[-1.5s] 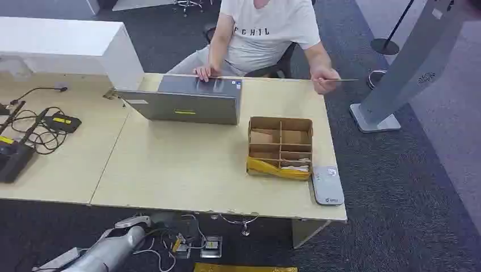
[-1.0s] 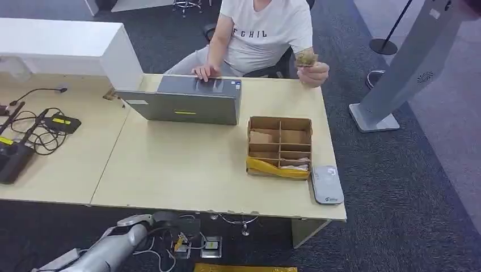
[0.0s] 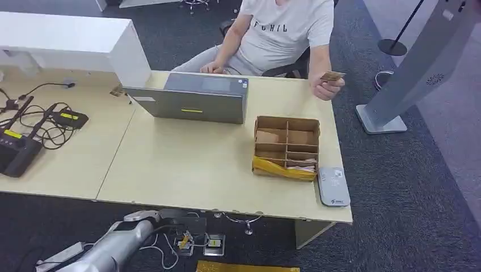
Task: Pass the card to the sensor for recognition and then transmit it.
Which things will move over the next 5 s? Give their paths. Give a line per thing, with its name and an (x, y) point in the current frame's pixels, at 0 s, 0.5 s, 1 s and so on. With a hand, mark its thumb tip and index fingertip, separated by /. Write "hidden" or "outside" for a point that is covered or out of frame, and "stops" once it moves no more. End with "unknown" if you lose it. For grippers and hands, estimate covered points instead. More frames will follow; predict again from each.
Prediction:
gold card: (331, 77) (343, 93) (356, 108) (368, 124) (369, 121) (364, 141) (365, 163) (357, 170) (344, 171) (342, 174) (339, 175)
left robot hand: (186, 226)/(203, 214) (186, 226)/(202, 214) (185, 226)/(202, 214) (185, 225)/(201, 213) (185, 225)/(201, 213) (186, 226)/(203, 214) (199, 231)/(214, 222) stops
right robot hand: outside outside outside (373, 128)/(367, 101) (371, 125)/(365, 119) (365, 144)/(362, 136) (365, 166)/(364, 158) (357, 173)/(352, 166) (343, 175)/(336, 170) (342, 178)/(335, 173) (338, 179)/(331, 175)
human hand on the left: (221, 72)/(211, 75) (213, 68)/(203, 72) (205, 65)/(194, 69) (197, 61)/(186, 65) (196, 61)/(185, 65) (196, 61)/(185, 65) (200, 66)/(188, 71) (202, 68)/(192, 73) stops
human hand on the right: (322, 80)/(337, 82) (338, 93)/(346, 96) (354, 106)/(355, 110) (371, 119)/(365, 124) (364, 119)/(359, 125) (296, 53)/(295, 59) (263, 58)/(264, 64) stops

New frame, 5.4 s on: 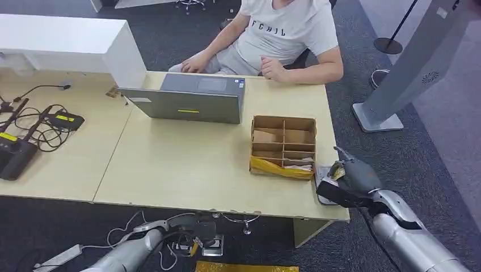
gold card: (338, 174) (354, 144) (345, 132) (323, 129) (314, 123) (310, 118) (306, 114) (291, 92) (276, 79) (273, 86) (270, 90)
left robot hand: (200, 230)/(216, 220) (200, 229)/(216, 219) (201, 228)/(218, 217) (204, 225)/(221, 213) (206, 224)/(222, 211) (207, 224)/(223, 211) (208, 224)/(224, 211) (208, 224)/(225, 211) (207, 224)/(224, 211) (204, 224)/(221, 211) (201, 225)/(218, 212)
right robot hand: (337, 177)/(331, 174) (354, 148)/(346, 143) (345, 137)/(337, 131) (324, 132)/(315, 127) (316, 127)/(307, 121) (311, 126)/(304, 114) (307, 128)/(303, 106) (305, 133)/(303, 97) (314, 139)/(311, 98) (324, 146)/(324, 110) (312, 156)/(312, 118)
human hand on the right: (262, 56)/(262, 63) (264, 56)/(265, 64) (275, 59)/(275, 69) (292, 68)/(292, 77) (291, 85)/(297, 97) (289, 92)/(298, 107) (289, 92)/(298, 108) (283, 76)/(288, 89) (277, 70)/(281, 77) (273, 74)/(277, 82) (271, 78)/(274, 86)

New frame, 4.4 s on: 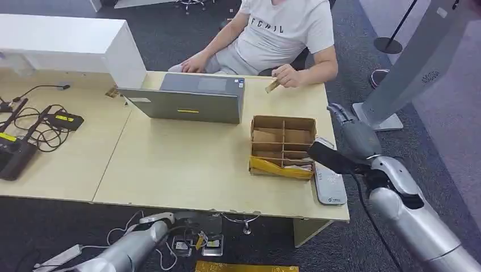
gold card: (274, 85) (271, 89) (268, 92) (267, 95) (271, 94) (275, 92) stops
brownish card: (299, 160) (299, 160) (299, 160) (299, 160) (299, 160) (299, 160) (299, 160) (299, 159) (298, 157) (312, 118) (320, 96)
right robot hand: (327, 143)/(327, 107) (315, 154)/(315, 116) (304, 164)/(303, 124) (294, 173)/(293, 131) (294, 173)/(295, 132) (293, 173)/(297, 135) (295, 168)/(298, 145) (297, 164)/(299, 151) (299, 161)/(301, 152) (317, 120)/(315, 111) (328, 98)/(325, 87)
human hand on the right: (274, 73)/(277, 81) (271, 77)/(275, 85) (269, 81)/(272, 89) (268, 85)/(271, 93) (271, 88)/(277, 96) (272, 90)/(280, 98) (265, 88)/(271, 94) (260, 87)/(266, 91) (260, 85)/(265, 91) (261, 83)/(267, 89) (296, 70)/(304, 87)

